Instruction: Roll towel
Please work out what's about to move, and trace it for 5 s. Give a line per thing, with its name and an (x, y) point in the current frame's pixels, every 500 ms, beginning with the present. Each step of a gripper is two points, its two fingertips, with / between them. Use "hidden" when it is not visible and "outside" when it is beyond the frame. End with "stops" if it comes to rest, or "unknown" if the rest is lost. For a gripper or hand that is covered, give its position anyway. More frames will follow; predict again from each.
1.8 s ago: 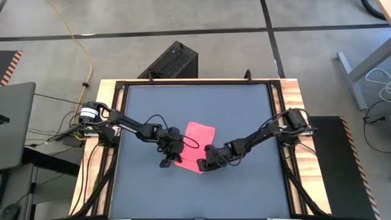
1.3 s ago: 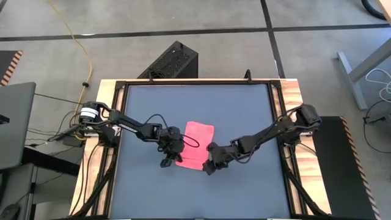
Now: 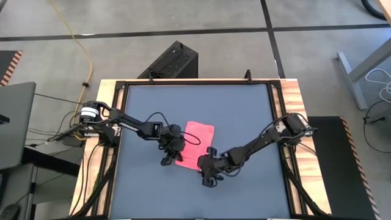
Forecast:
pink towel: (195, 146) (198, 150) (201, 155) (203, 158) (203, 158) (203, 158) (202, 158) stops
robot's left gripper: (183, 161)/(183, 161) (184, 158)/(184, 158) (181, 160)/(181, 160) (180, 161)/(180, 161) (184, 162)/(182, 166) (184, 162)/(180, 168) (186, 162)/(185, 166) (180, 168)/(180, 168) stops
robot's right gripper: (198, 173)/(199, 165) (199, 173)/(201, 169) (200, 177)/(201, 177) (200, 181)/(200, 181) (202, 179)/(202, 179) (202, 179)/(202, 179) (202, 179)/(202, 179) (202, 180)/(203, 180) (204, 182)/(205, 182) (204, 178)/(207, 178) (207, 178)/(209, 177)

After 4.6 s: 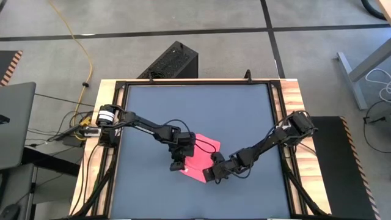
robot's right gripper: (206, 178)/(208, 177) (205, 178)/(207, 176) (204, 182)/(205, 178) (203, 184)/(203, 180) (206, 183)/(206, 178) (207, 185)/(206, 174) (205, 188)/(203, 176) (201, 184)/(203, 172) (205, 180)/(206, 176) stops

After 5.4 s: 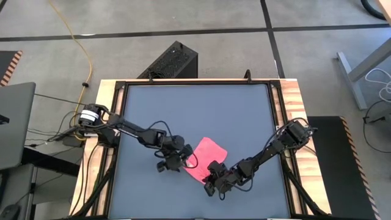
pink towel: (205, 161) (205, 161) (205, 162) (205, 162) (205, 162) (205, 162) (204, 161) (198, 160) stops
robot's left gripper: (188, 168)/(181, 172) (190, 164)/(182, 168) (195, 162)/(189, 167) (188, 168)/(181, 172) (190, 168)/(183, 172) (189, 166)/(185, 168) (180, 169)/(180, 170) (176, 170)/(176, 170) (174, 168)/(174, 168) (174, 163)/(174, 165) (174, 157)/(172, 159)

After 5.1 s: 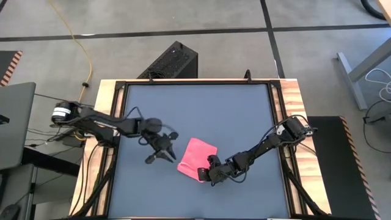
robot's left gripper: (176, 160)/(174, 162) (180, 175)/(180, 175) (185, 170)/(185, 170) (185, 168)/(185, 168) (185, 166)/(185, 166) (185, 166)/(185, 166) (185, 164)/(185, 164) (185, 164)/(185, 164) (188, 161)/(188, 161) (184, 164)/(183, 165) (181, 165)/(176, 169)
robot's right gripper: (203, 178)/(203, 177) (203, 177)/(203, 177) (203, 177)/(203, 177) (201, 176)/(203, 176) (202, 176)/(206, 175) (207, 174)/(212, 171) (204, 181)/(205, 173) (205, 177)/(206, 169) (205, 174)/(206, 171) (204, 178)/(204, 178) (204, 177)/(204, 176)

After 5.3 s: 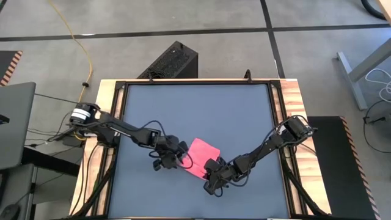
pink towel: (200, 159) (201, 159) (203, 159) (193, 159) (192, 158) (192, 158) (193, 159) (193, 158) (192, 157) stops
robot's left gripper: (184, 163)/(178, 167) (187, 162)/(183, 166) (184, 165)/(183, 165) (175, 165)/(175, 165) (173, 160)/(173, 162) (181, 156)/(179, 159) (191, 165)/(191, 165) (190, 162)/(190, 162) (186, 162)/(186, 162) (183, 163)/(183, 163) (182, 160)/(182, 160)
robot's right gripper: (203, 177)/(204, 176) (204, 178)/(204, 178) (205, 180)/(205, 179) (203, 179)/(203, 179) (202, 174)/(203, 174) (203, 170)/(203, 170) (202, 168)/(203, 167) (198, 167)/(199, 166) (198, 167)/(200, 166) (196, 168)/(202, 166) (196, 176)/(197, 168)

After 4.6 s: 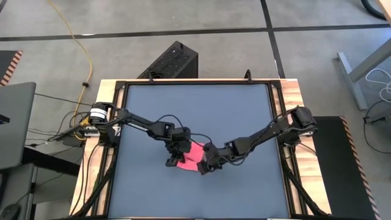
pink towel: (191, 156) (191, 154) (191, 153) (191, 153) (189, 153) (187, 153) (185, 153) (184, 156) stops
robot's left gripper: (182, 162)/(182, 162) (182, 159)/(182, 159) (183, 159)/(183, 159) (183, 159)/(183, 159) (181, 159)/(181, 159) (180, 162)/(180, 162) (179, 160)/(179, 160) (170, 163)/(170, 163) (170, 158)/(170, 158) (168, 162)/(166, 165) (174, 162)/(169, 168)
robot's right gripper: (197, 168)/(203, 166) (195, 175)/(195, 167) (195, 171)/(194, 162) (194, 173)/(193, 164) (194, 168)/(194, 160) (193, 166)/(194, 158) (197, 164)/(198, 162) (192, 169)/(192, 169) (192, 173)/(193, 172) (191, 170)/(192, 170) (191, 169)/(191, 169)

